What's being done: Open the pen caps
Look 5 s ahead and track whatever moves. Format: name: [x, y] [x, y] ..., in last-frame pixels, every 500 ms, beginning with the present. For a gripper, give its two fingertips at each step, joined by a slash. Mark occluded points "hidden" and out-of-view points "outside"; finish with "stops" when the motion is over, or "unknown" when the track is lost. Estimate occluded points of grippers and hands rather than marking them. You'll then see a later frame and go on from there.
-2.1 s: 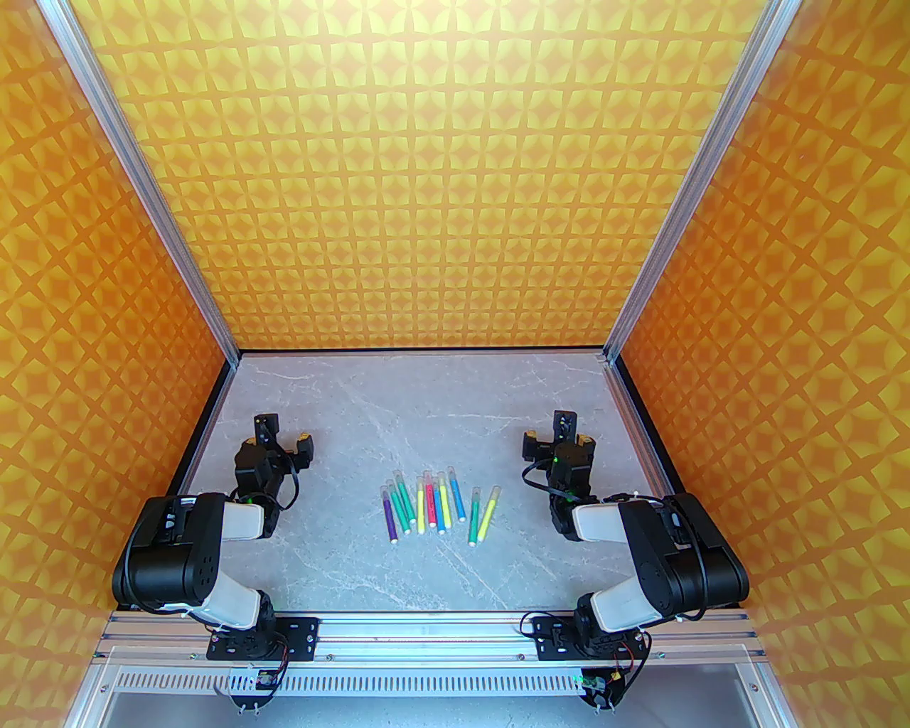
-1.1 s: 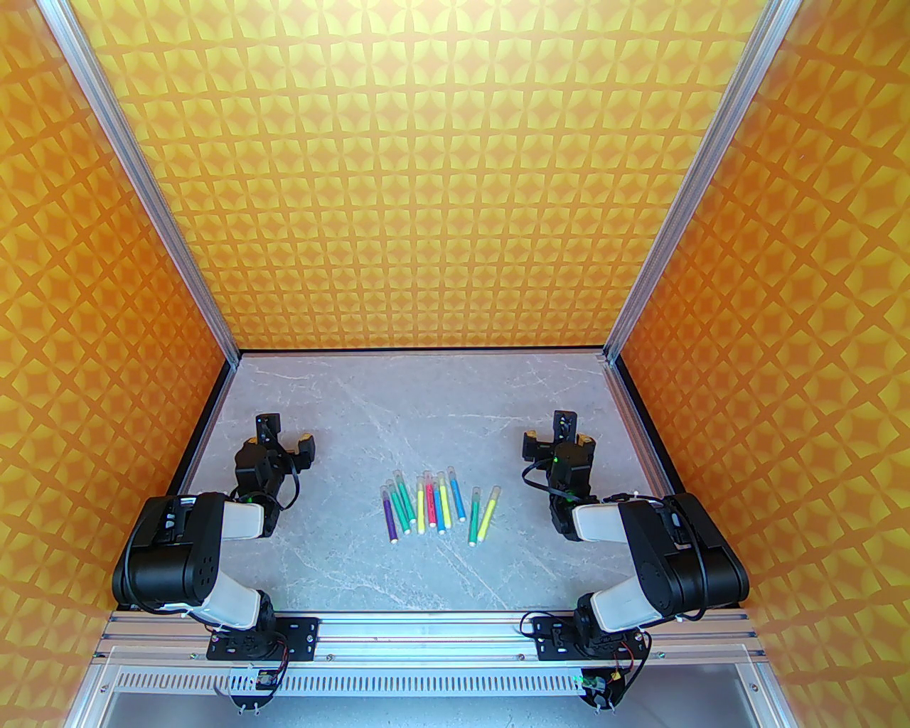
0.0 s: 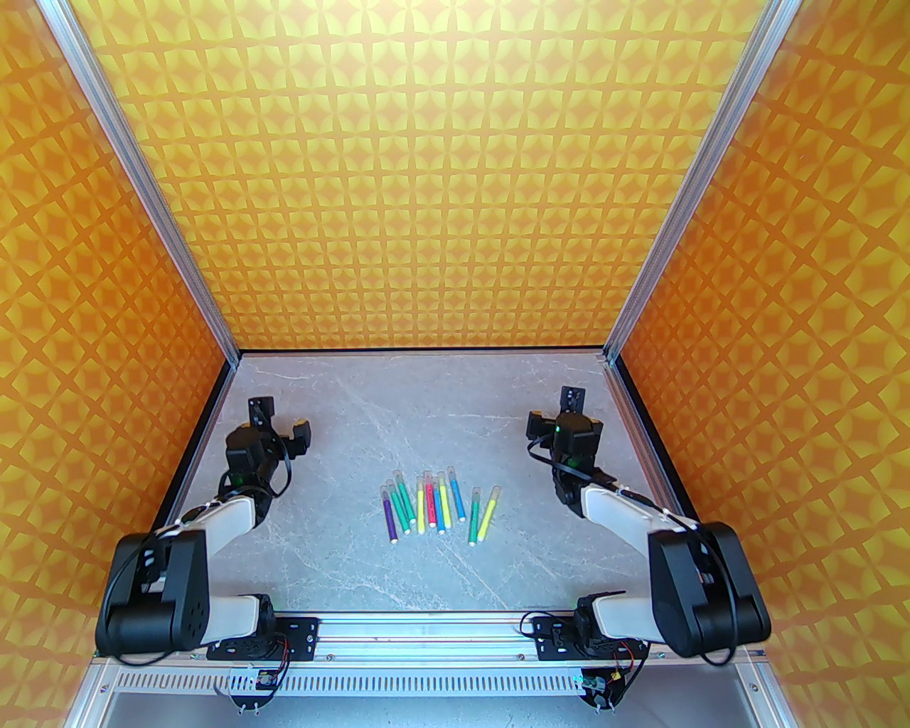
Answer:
yellow highlighter pen: [488, 515] [488, 515] [488, 515] [488, 515] [488, 515] [488, 516] [489, 516] [489, 516] [482, 499] [451, 474] [428, 464]
clear pen cap: [496, 492] [496, 492] [496, 492] hidden hidden hidden hidden hidden hidden [437, 444] [419, 438]
left gripper: [301, 421]/[246, 425] [327, 427]/[274, 424] [349, 433]/[297, 424] [350, 435]/[298, 424] [351, 437]/[298, 424] [350, 438]/[298, 425] [350, 439]/[297, 425] [352, 438]/[299, 425] [356, 435]/[307, 424] [375, 443]/[337, 428] [398, 450]/[369, 431]
right gripper: [536, 412]/[593, 419] [516, 450]/[561, 447] [498, 484]/[531, 473] [485, 500]/[511, 493] [480, 508]/[501, 504] [482, 511]/[498, 509] [483, 514]/[495, 514] [486, 515]/[494, 514] [479, 500]/[487, 497] [449, 480]/[455, 476] [429, 472]/[433, 466]

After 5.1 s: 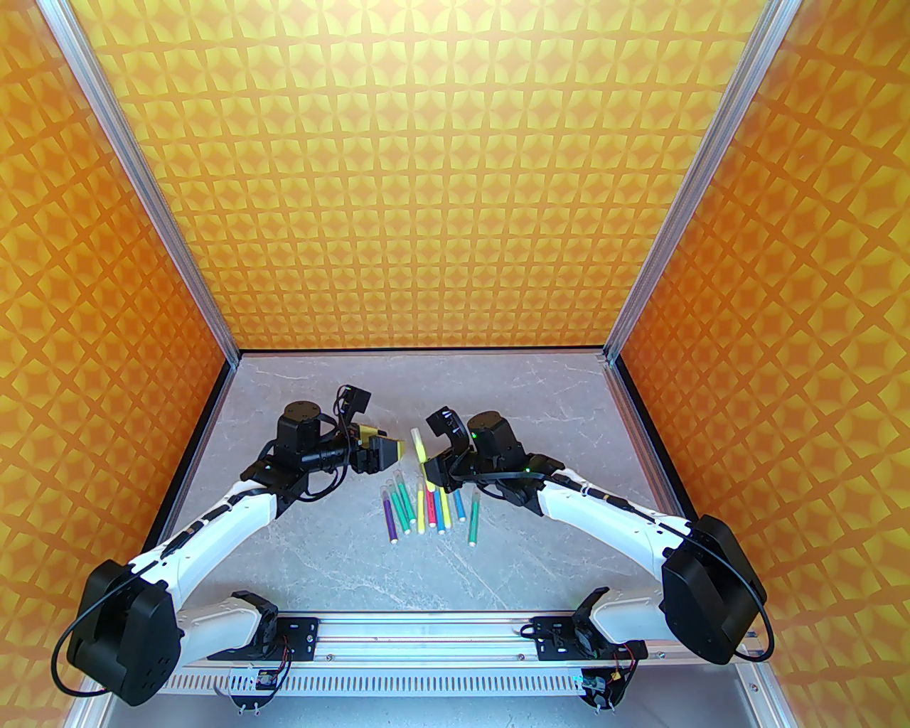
yellow highlighter pen: [424, 462] [419, 465] [418, 466] [419, 467] [420, 467] [421, 467] [423, 472] [434, 488] [464, 462] [504, 433] [520, 437]
clear pen cap: [415, 437] [411, 440] [409, 442] [410, 443] [411, 443] [411, 442] [408, 437] [390, 412] [377, 407] hidden hidden
left gripper: [402, 451]/[375, 431] [409, 446]/[392, 433] [411, 445]/[403, 438] [412, 445]/[407, 441] [412, 445]/[408, 440] [412, 444]/[408, 439] [409, 438]/[405, 434] [391, 413]/[388, 410] [362, 417]/[358, 414] [328, 432]/[324, 431] [318, 438]/[313, 438]
right gripper: [425, 471]/[429, 465] [419, 474]/[423, 468] [417, 476]/[422, 469] [414, 475]/[424, 464] [413, 473]/[424, 459] [416, 473]/[423, 463] [420, 477]/[425, 469] [430, 492]/[435, 485] [460, 465]/[466, 461] [501, 435]/[506, 433] [517, 438]/[522, 437]

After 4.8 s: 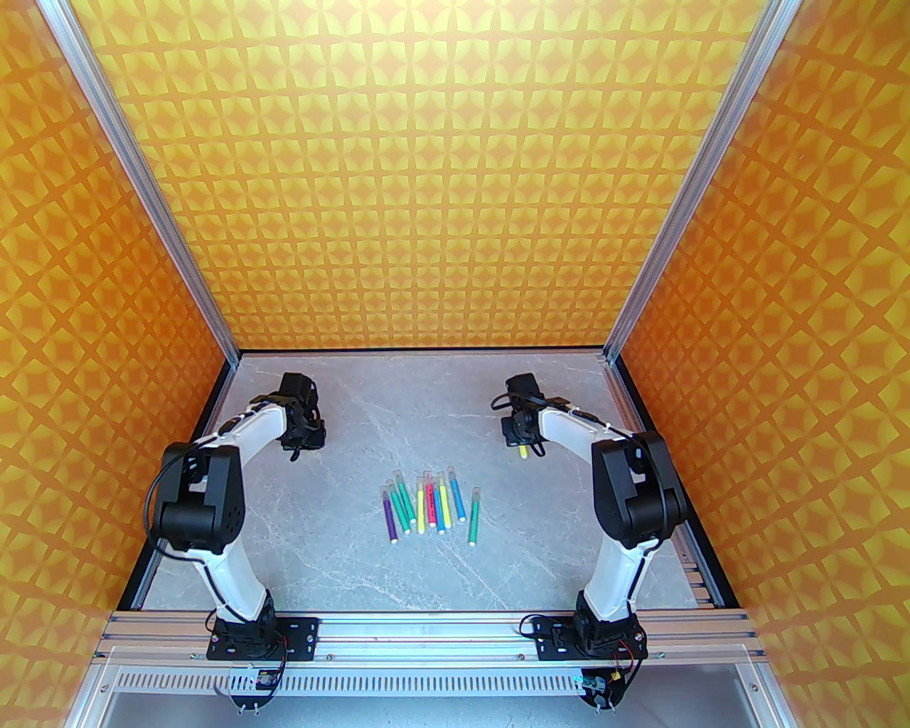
left gripper: [317, 437]/[313, 437] [318, 439]/[314, 439] [320, 439]/[313, 439] [324, 437]/[310, 436] [328, 434]/[306, 433] [337, 446]/[308, 441] [347, 442]/[317, 435] [348, 444]/[318, 437] stops
right gripper: [516, 437]/[522, 435] [518, 441]/[523, 439] [518, 444]/[526, 442] [516, 438]/[529, 437] [514, 433]/[533, 432] [486, 460]/[507, 456] [472, 497]/[492, 493] [466, 513]/[484, 510] [467, 520]/[482, 517] [469, 520]/[479, 519] [464, 514]/[471, 512]

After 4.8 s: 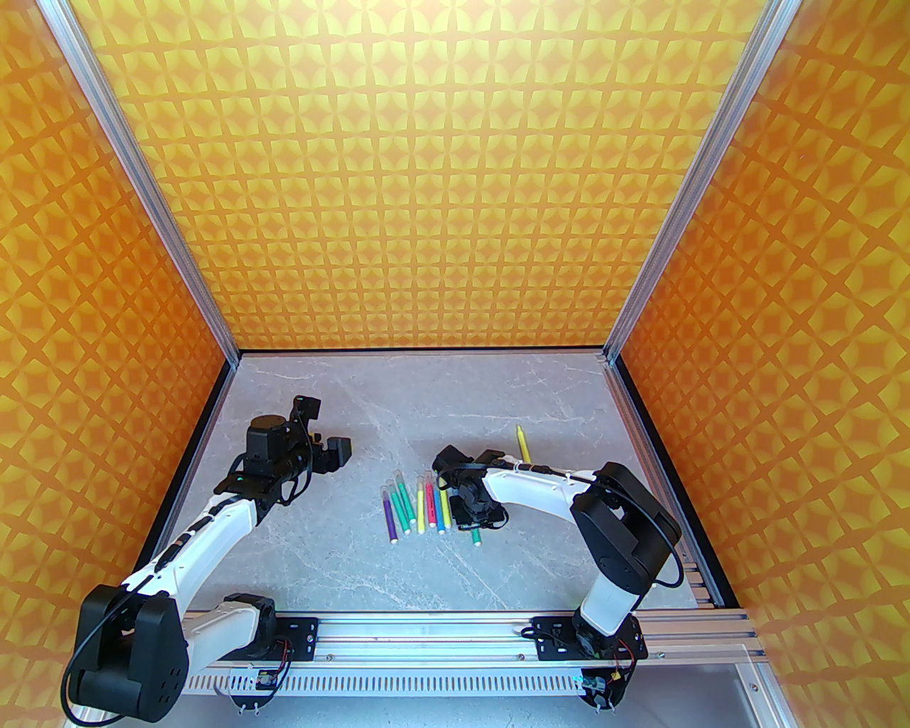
green highlighter pen: [473, 518] [457, 500] [441, 483] [428, 483] [421, 482] [422, 483] [424, 483] stops
clear pen cap: hidden hidden [434, 458] [419, 456] stops
left gripper: [348, 446]/[318, 439] [361, 449]/[332, 439] [374, 452]/[346, 438] [394, 457]/[372, 442] [409, 461]/[394, 446] [413, 461]/[406, 452] [416, 460]/[412, 454] stops
right gripper: [471, 520]/[478, 519] [455, 505]/[461, 503] [439, 491]/[445, 486] [428, 491]/[434, 485] [421, 491]/[427, 485] [422, 491]/[428, 485] [423, 491]/[429, 484] [419, 493]/[431, 481] [416, 490]/[428, 475] [420, 488]/[428, 477] [424, 483]/[431, 474]

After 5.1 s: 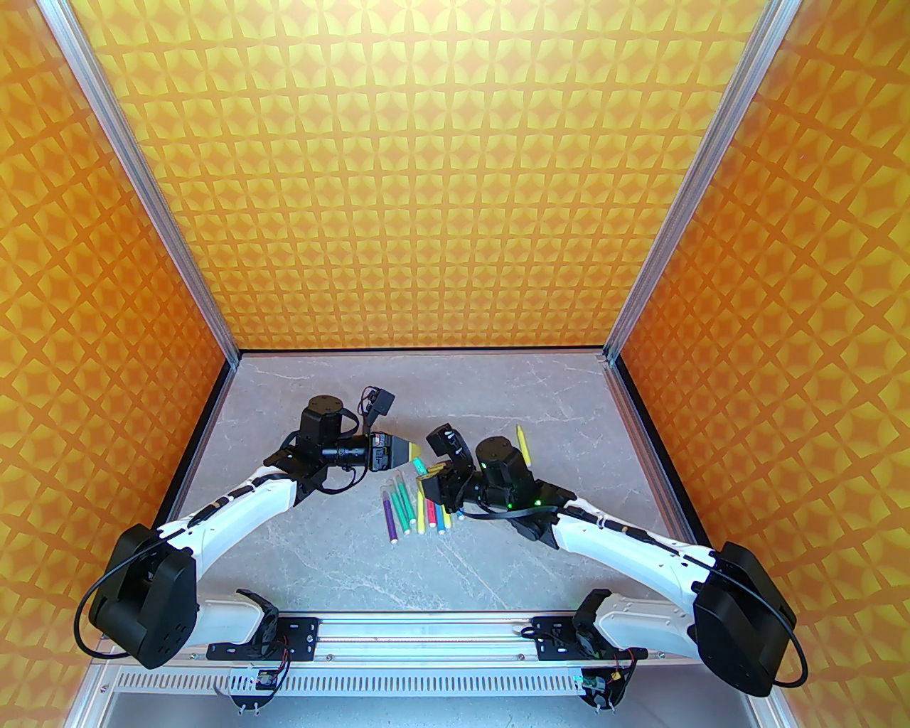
green highlighter pen: [431, 479] [432, 478] [440, 495] [469, 473] [488, 455] [501, 443] [504, 445] stops
clear pen cap: [412, 452] [409, 451] [376, 419] [360, 431] hidden hidden hidden hidden hidden hidden hidden
left gripper: [418, 452]/[414, 448] [415, 451]/[411, 446] [380, 417]/[376, 413] [362, 430]/[359, 426] [348, 436]/[344, 434] [336, 439]/[332, 439] [333, 442]/[328, 442] [330, 444]/[325, 444] [333, 443]/[324, 443] [337, 440]/[321, 440] [345, 435]/[318, 433]
right gripper: [425, 482]/[432, 473] [427, 479]/[434, 472] [436, 498]/[442, 491] [465, 476]/[471, 471] [483, 458]/[491, 455] [497, 445]/[504, 444] [501, 447]/[507, 447] [505, 449]/[511, 449] [504, 449]/[514, 449] [500, 448]/[516, 447] [491, 450]/[508, 447]

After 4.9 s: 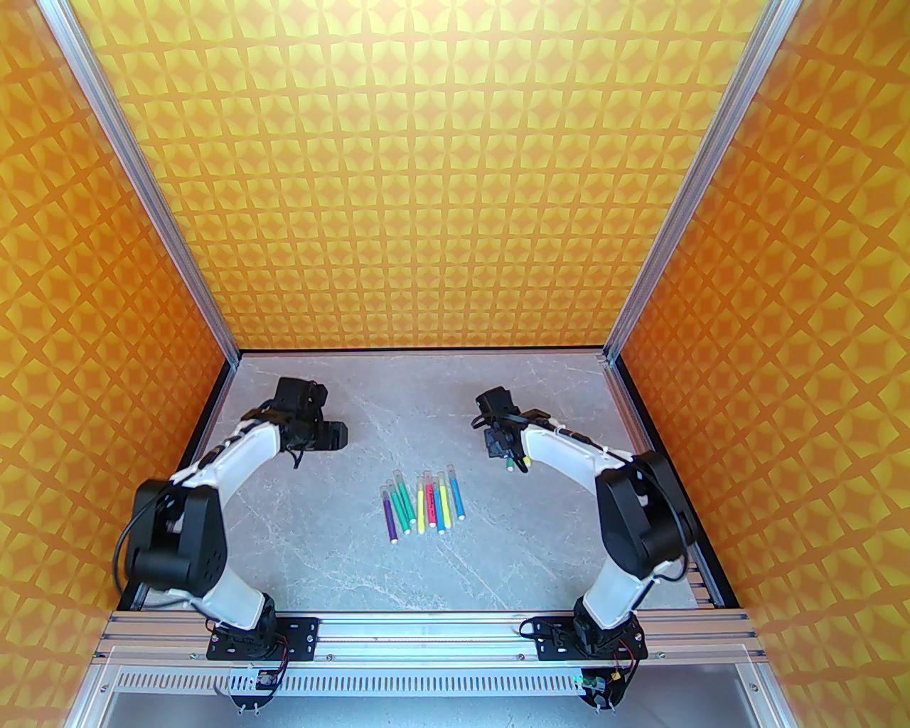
blue highlighter pen: [456, 493] [456, 493] [456, 493] [456, 493] [456, 493] [458, 492] [456, 489] [432, 472] [423, 471] [413, 471] [410, 469]
left gripper: [344, 432]/[318, 431] [347, 446]/[318, 441] [349, 452]/[320, 445] [350, 449]/[321, 442] [350, 449]/[321, 442] [351, 447]/[321, 440] [355, 444]/[326, 435] [381, 446]/[354, 437] [392, 447]/[373, 438] [403, 448]/[392, 439] [405, 446]/[397, 439]
right gripper: [496, 445]/[513, 442] [468, 470]/[486, 466] [451, 489]/[469, 485] [452, 495]/[468, 492] [452, 496]/[464, 493] [454, 495]/[462, 492] [454, 492]/[461, 489] [431, 478]/[438, 473] [421, 477]/[428, 472] [411, 476]/[417, 471] [409, 475]/[415, 469]

